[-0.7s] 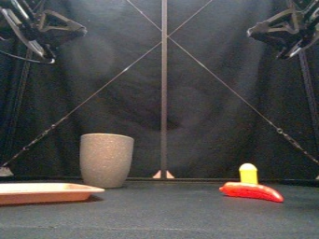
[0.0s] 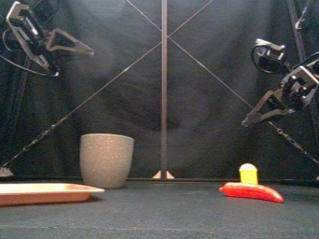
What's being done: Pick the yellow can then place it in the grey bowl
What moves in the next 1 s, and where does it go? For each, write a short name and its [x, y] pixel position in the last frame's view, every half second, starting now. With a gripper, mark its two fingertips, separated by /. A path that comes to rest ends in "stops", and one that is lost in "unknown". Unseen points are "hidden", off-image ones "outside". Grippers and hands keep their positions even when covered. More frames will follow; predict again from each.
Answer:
right gripper: [244, 125]/[243, 123] [243, 142]/[241, 135] [246, 166]/[244, 156]

